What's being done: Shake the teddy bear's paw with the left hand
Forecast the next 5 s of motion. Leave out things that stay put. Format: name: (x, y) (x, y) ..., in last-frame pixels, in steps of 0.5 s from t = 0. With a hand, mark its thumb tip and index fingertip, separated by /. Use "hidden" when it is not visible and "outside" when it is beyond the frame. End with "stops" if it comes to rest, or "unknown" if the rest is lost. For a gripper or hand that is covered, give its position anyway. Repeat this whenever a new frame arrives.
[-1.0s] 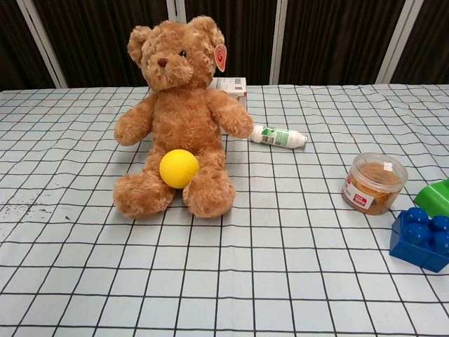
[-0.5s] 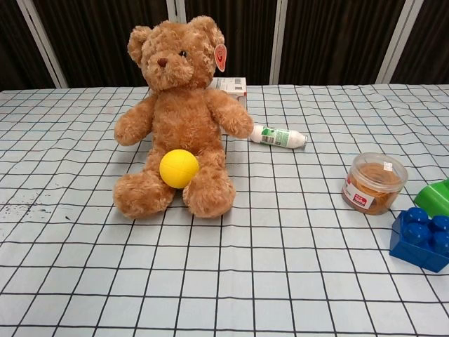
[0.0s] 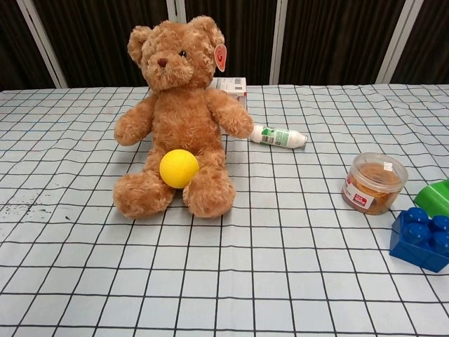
robot hand with orange thumb: outside outside (66, 139)/(73, 85) (113, 126)/(118, 89) (127, 123)/(126, 95) (129, 129)/(128, 107) (137, 135)/(132, 113) (128, 137)/(123, 118) (137, 127)/(130, 107) (134, 131)/(127, 111) (139, 130)/(132, 109)

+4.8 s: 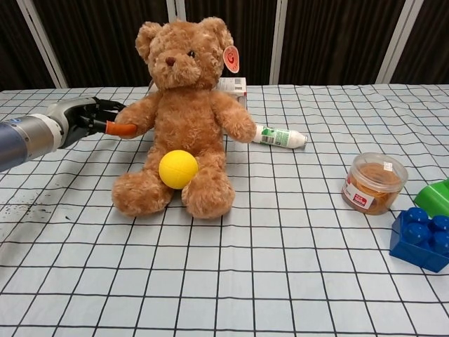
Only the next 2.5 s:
robot hand with orange thumb: (135, 129)/(129, 108) (144, 131)/(137, 110) (147, 132)/(140, 110) (147, 137)/(139, 100) (77, 130)/(81, 85) outside

